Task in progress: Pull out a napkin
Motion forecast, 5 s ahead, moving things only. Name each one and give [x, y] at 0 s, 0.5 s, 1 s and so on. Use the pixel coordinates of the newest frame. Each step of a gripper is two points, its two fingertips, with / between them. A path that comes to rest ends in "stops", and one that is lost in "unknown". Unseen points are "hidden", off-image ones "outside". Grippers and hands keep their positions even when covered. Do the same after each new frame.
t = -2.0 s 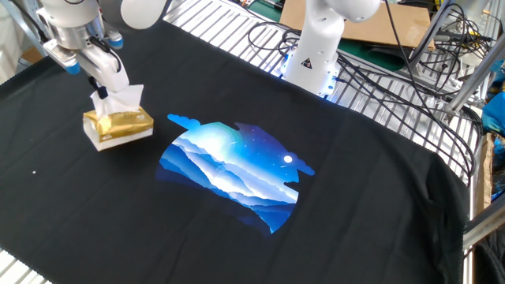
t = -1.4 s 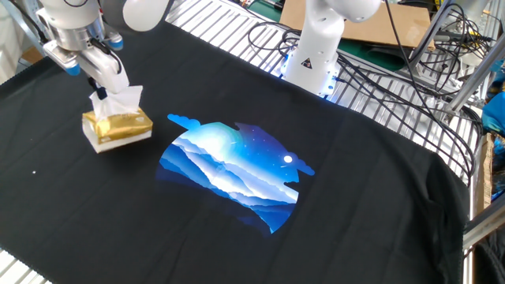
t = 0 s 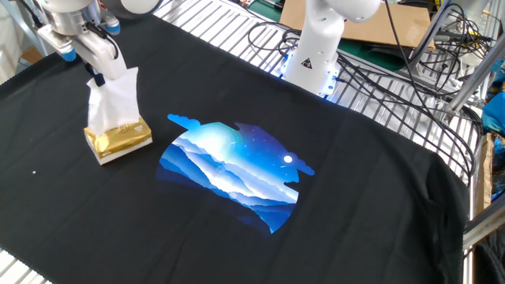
white napkin: [114, 101] [114, 100] [119, 100] [124, 102] [126, 105] [129, 108] [129, 108] [129, 107] [133, 108] [148, 113] [164, 119]
gripper: [101, 85]/[101, 85] [102, 83]/[102, 83] [109, 78]/[109, 78] [119, 86]/[119, 86] [120, 87]/[120, 87] [122, 89]/[122, 89] [121, 89]/[121, 89] [119, 88]/[119, 88] [127, 93]/[127, 93] [142, 100]/[142, 100] [152, 102]/[152, 102]

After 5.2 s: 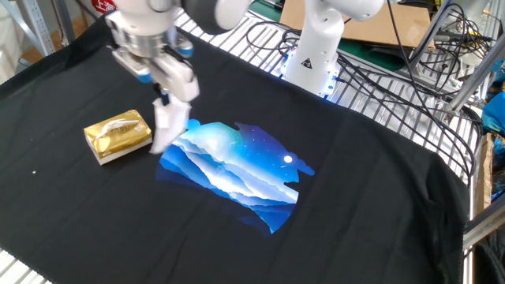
white napkin: [170, 121] [187, 126] [193, 129] [191, 129] stops
gripper: [170, 104]/[170, 104] [185, 109]/[185, 109] stops

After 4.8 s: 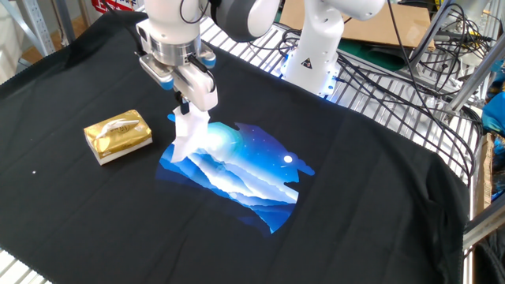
white napkin: [190, 130] [187, 130] [184, 128] [190, 130] [205, 135] [219, 139] [229, 143] stops
gripper: [185, 112]/[185, 112] [180, 111]/[180, 111] [180, 111]/[180, 111] [187, 113]/[187, 113] [201, 118]/[201, 118] [225, 126]/[225, 126] stops

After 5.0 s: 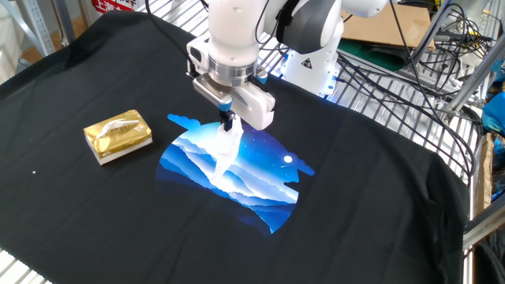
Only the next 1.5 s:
white napkin: [228, 144] [229, 144] [237, 164] [245, 184]

